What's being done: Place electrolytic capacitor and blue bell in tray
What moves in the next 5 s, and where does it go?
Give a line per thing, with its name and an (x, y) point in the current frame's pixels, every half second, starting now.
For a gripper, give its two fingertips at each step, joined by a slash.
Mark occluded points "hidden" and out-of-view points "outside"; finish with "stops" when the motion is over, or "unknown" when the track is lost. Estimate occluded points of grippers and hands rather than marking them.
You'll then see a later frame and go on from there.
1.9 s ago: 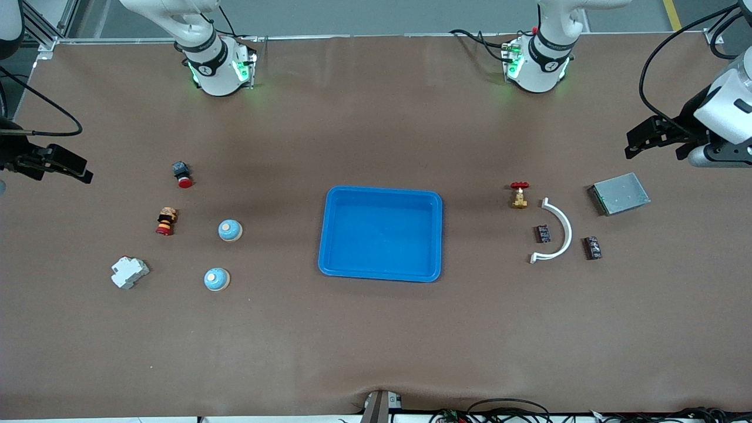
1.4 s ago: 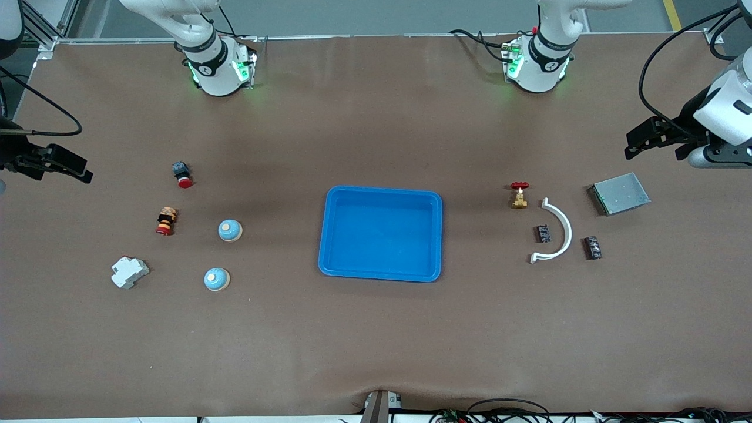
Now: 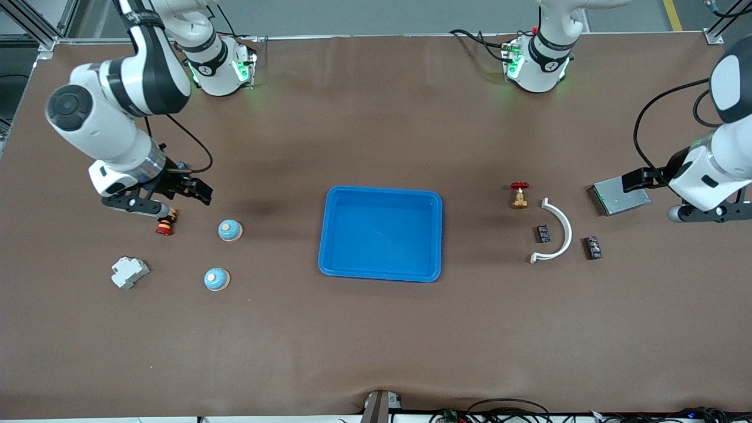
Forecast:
blue bell: (230, 230) (230, 230) (230, 230) (230, 230) (229, 231) (235, 230) (244, 226) (255, 223) (306, 214) (339, 220) (349, 222)
robot's left gripper: (626, 189)/(670, 187) (630, 216)/(671, 211) (618, 229)/(654, 224) (607, 239)/(641, 233) (596, 249)/(628, 243) (592, 251)/(623, 244) (581, 249)/(611, 242) (578, 248)/(608, 241) (578, 247)/(607, 240) (576, 247)/(605, 240) (583, 246)/(594, 243)
robot's right gripper: (173, 196)/(207, 201) (192, 206)/(223, 211) (205, 218)/(235, 223) (211, 222)/(239, 227) (213, 224)/(241, 229) (214, 228)/(242, 233) (219, 230)/(240, 233) (247, 218)/(268, 225) (299, 208)/(318, 218) (333, 213)/(350, 225) (344, 215)/(360, 227)

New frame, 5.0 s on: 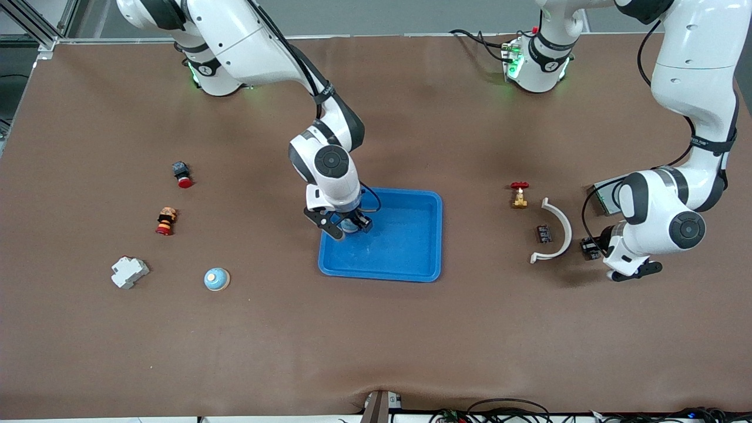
black electrolytic capacitor: (591, 249) (594, 253) (555, 248) (516, 244) (483, 240) hidden hidden hidden hidden hidden hidden
robot's left gripper: (583, 245)/(594, 243) (588, 249)/(598, 247) (596, 248)/(607, 243) (537, 246)/(548, 239) (477, 228)/(486, 220) (436, 215)/(444, 206) (414, 211)/(421, 203) (411, 212)/(418, 203) (410, 214)/(416, 206) (411, 214)/(417, 206) (409, 219)/(422, 203)
robot's right gripper: (344, 215)/(361, 228) (348, 215)/(364, 227) (347, 211)/(368, 229) (347, 214)/(370, 232) (301, 224)/(333, 239) (240, 257)/(275, 266) (219, 274)/(253, 278) (204, 280)/(237, 280) (193, 283)/(225, 282) (198, 283)/(229, 281) (200, 281)/(230, 279)

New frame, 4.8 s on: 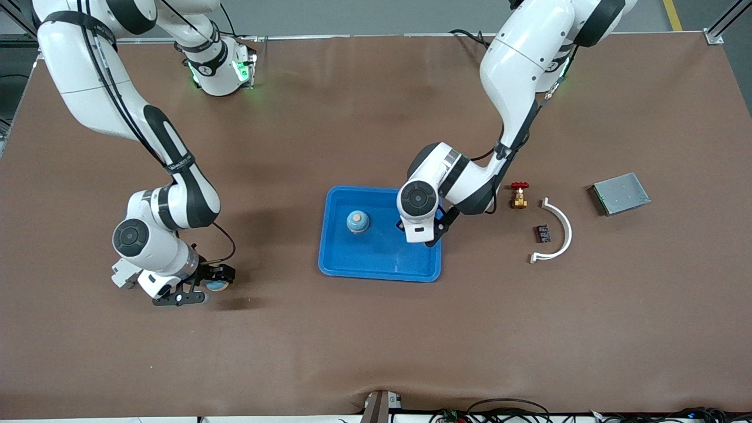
blue bell: (216, 280) (216, 280) (214, 281) (258, 268) (302, 256) (345, 243) (349, 247) stops
robot's left gripper: (410, 216)/(419, 205) (405, 224)/(424, 201) (417, 221)/(441, 200) (457, 216)/(487, 196) (505, 213)/(539, 196) (551, 200)/(589, 191) (553, 203)/(589, 198) (556, 201)/(591, 198) (546, 209)/(578, 206) (538, 218)/(568, 213) (532, 227)/(561, 220)
robot's right gripper: (199, 282)/(229, 280) (201, 280)/(231, 278) (204, 281)/(225, 279) (232, 272)/(252, 274) (303, 247)/(323, 256) (337, 235)/(355, 246) (342, 240)/(359, 252) (343, 242)/(360, 254) stops

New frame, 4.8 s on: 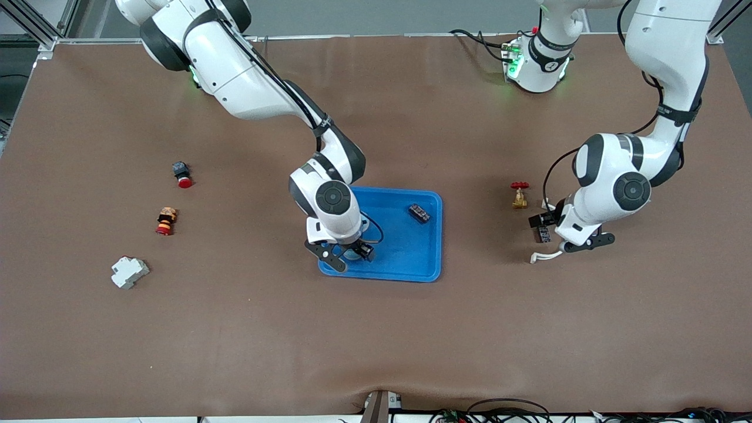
black electrolytic capacitor: (543, 234) (543, 234) (543, 234) (543, 234) (543, 234) (541, 235) (536, 238) (517, 241) (488, 246) (449, 247) (414, 247)
robot's left gripper: (534, 224)/(563, 217) (530, 230)/(559, 223) (523, 231)/(552, 224) (522, 233)/(551, 226) (524, 235)/(553, 229) (528, 234)/(544, 230) (531, 234)/(541, 231) (529, 235)/(539, 230) (495, 242)/(505, 234) (440, 244)/(448, 235) (414, 244)/(423, 236)
robot's right gripper: (341, 240)/(364, 256) (338, 242)/(362, 260) (323, 240)/(350, 258) (260, 263)/(294, 274) (188, 281)/(225, 288) (107, 282)/(148, 281) (75, 258)/(119, 256) (69, 216)/(113, 217) (60, 205)/(105, 207) (60, 203)/(105, 205) (65, 202)/(111, 203)

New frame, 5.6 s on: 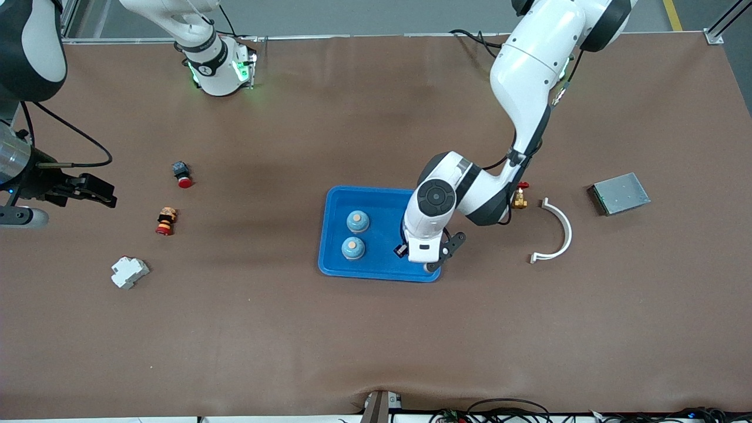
robot's left gripper: (407, 249)/(415, 241) (406, 251)/(414, 244) (406, 253)/(414, 245) (400, 261)/(420, 240) (410, 254)/(433, 232) (457, 237)/(487, 216) (523, 204)/(558, 191) (581, 165)/(618, 161) (592, 144)/(631, 142) (617, 142)/(661, 142) (636, 151)/(684, 152)
robot's right gripper: (68, 202)/(113, 203) (68, 202)/(113, 203) (68, 200)/(111, 201) (59, 192)/(103, 194) (55, 190)/(100, 191) (52, 185)/(97, 187) (51, 185)/(96, 187) (54, 185)/(98, 187) (54, 185)/(98, 187) (51, 184)/(95, 186) (45, 184)/(90, 187)

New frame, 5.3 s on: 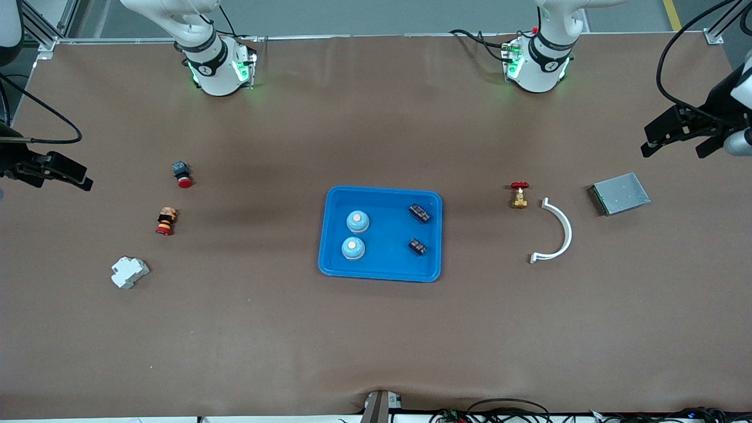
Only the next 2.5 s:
robot's left gripper: (644, 155)/(694, 155) (634, 161)/(681, 161) (628, 157)/(675, 158) (629, 159)/(676, 159) (626, 154)/(673, 154) (626, 155)/(672, 155)

